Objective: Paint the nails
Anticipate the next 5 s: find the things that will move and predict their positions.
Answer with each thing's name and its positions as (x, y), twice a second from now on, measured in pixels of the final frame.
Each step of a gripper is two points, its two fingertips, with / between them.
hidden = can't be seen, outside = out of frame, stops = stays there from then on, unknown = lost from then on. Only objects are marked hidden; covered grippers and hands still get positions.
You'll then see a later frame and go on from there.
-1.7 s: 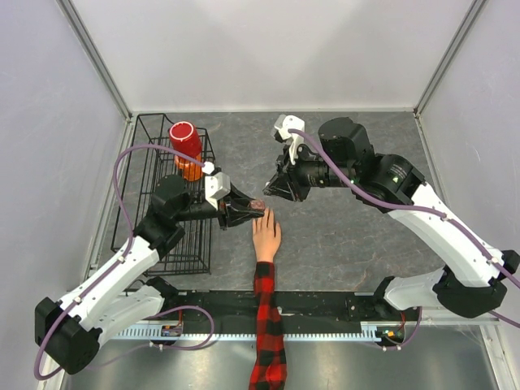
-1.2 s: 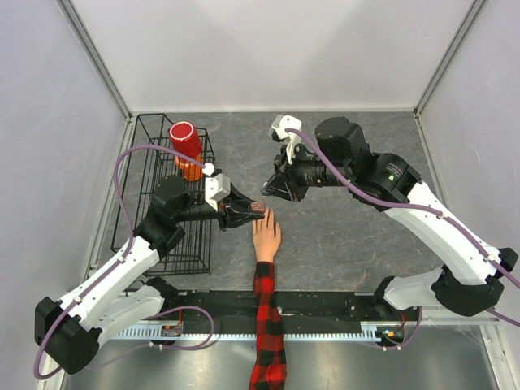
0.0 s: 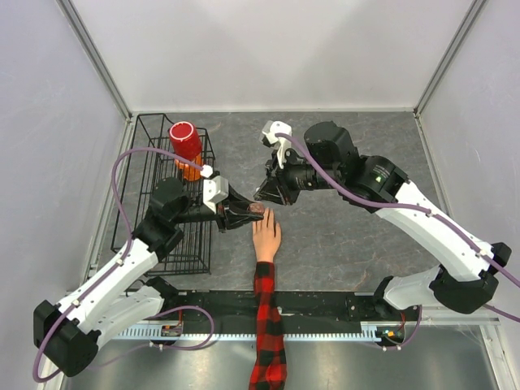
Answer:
pink nail polish bottle: (256, 209) (255, 212) (251, 209) (245, 204) (251, 206) (255, 210) (257, 216) (255, 214) (249, 210) (249, 207) (258, 215)
white nail polish brush cap: (258, 193) (258, 204) (254, 203) (249, 196) (252, 198) (256, 203) (260, 210) (258, 208) hidden hidden (260, 209)
robot's left gripper: (263, 211)/(263, 216) (262, 214)/(262, 219) (258, 208)/(259, 214) (255, 203)/(257, 208) (255, 201)/(257, 206) (264, 214)/(264, 220) (264, 219)/(264, 225) (264, 220)/(264, 225) (253, 208)/(255, 213) (256, 206)/(258, 211) (269, 219)/(268, 225)
robot's right gripper: (256, 195)/(258, 192) (256, 205)/(258, 202) (253, 202)/(256, 199) (249, 195)/(253, 194) (242, 200)/(265, 190) (258, 206)/(270, 189) (260, 214)/(263, 205) (258, 215)/(260, 211) (248, 203)/(252, 201) (239, 203)/(264, 194) (262, 217)/(274, 196)

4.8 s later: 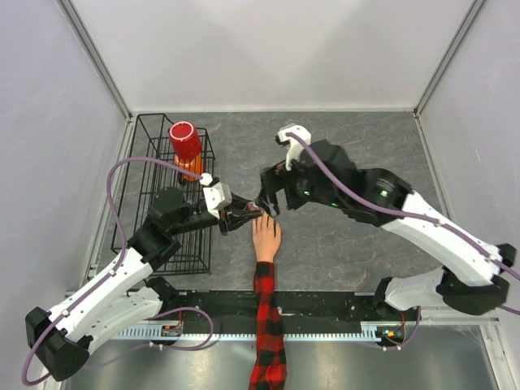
pink nail polish bottle: (254, 207) (262, 223) (258, 220) (249, 208) hidden hidden (255, 223) (249, 217) (242, 208) (251, 209) (256, 217)
white nail polish brush cap: (256, 201) (264, 218) (258, 212) (246, 200) hidden hidden (257, 216) (256, 216) hidden (254, 200) (257, 209)
robot's left gripper: (260, 207)/(262, 213) (270, 228)/(269, 234) (267, 228)/(266, 234) (247, 198)/(249, 203) (244, 195)/(247, 200) (264, 214)/(264, 219) (263, 229)/(261, 235) (263, 222)/(262, 228) (241, 196)/(244, 201) (251, 200)/(254, 205) (266, 225)/(265, 230)
robot's right gripper: (257, 200)/(283, 185) (258, 224)/(263, 205) (259, 215)/(259, 215) (237, 190)/(237, 190) (227, 195)/(247, 189) (263, 204)/(278, 187) (256, 221)/(259, 206) (252, 211)/(252, 211) (233, 188)/(233, 188) (239, 199)/(262, 187) (262, 219)/(269, 204)

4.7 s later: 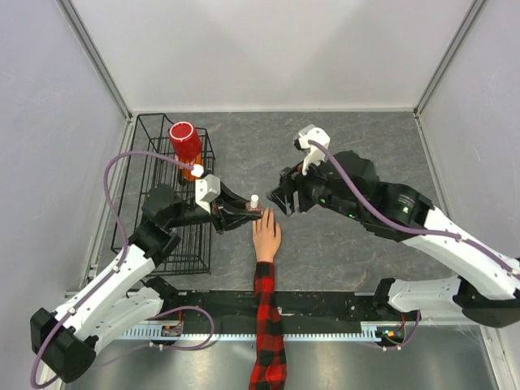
pink nail polish bottle: (254, 209) (257, 224) (256, 223) (233, 202) hidden (257, 223) (253, 221) (251, 206) hidden (257, 220) (255, 225)
white nail polish brush cap: (254, 200) (259, 216) (255, 215) hidden hidden (258, 215) (255, 213) (252, 197) hidden (257, 212) (255, 216)
robot's left gripper: (261, 209)/(261, 215) (265, 229)/(263, 235) (263, 225)/(262, 231) (245, 201)/(247, 206) (254, 201)/(256, 206) (265, 229)/(263, 235) (263, 233)/(261, 239) (250, 203)/(252, 208) (254, 202)/(256, 207) (265, 226)/(263, 232) (263, 223)/(262, 229)
robot's right gripper: (267, 195)/(285, 182) (256, 224)/(260, 211) (252, 211)/(252, 211) (238, 190)/(238, 190) (253, 202)/(274, 190) (260, 225)/(267, 210) (253, 220)/(253, 220) (242, 197)/(242, 197) (249, 201)/(271, 188) (257, 218)/(268, 200) (251, 211)/(251, 211)

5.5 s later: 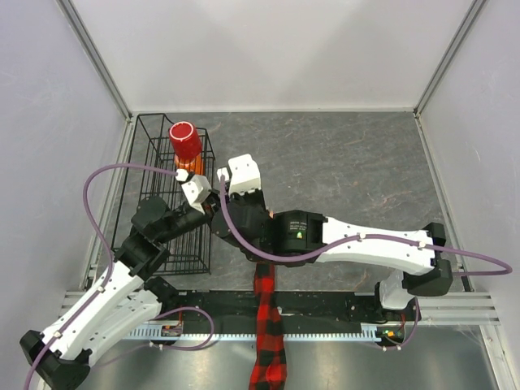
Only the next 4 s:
pink nail polish bottle: hidden hidden (256, 223) (250, 215) (244, 204) hidden hidden hidden hidden
robot's left gripper: (245, 197)/(248, 202) (259, 206)/(260, 211) (265, 228)/(263, 234) (264, 229)/(262, 235) (252, 202)/(254, 207) (237, 179)/(253, 202) stops
robot's right gripper: (237, 189)/(238, 189) (260, 196)/(283, 180) (254, 224)/(260, 212) (252, 216)/(252, 216) (246, 192)/(246, 192) (295, 173)/(295, 173) (362, 184)/(362, 184) (358, 191)/(358, 191) (344, 180)/(368, 188)

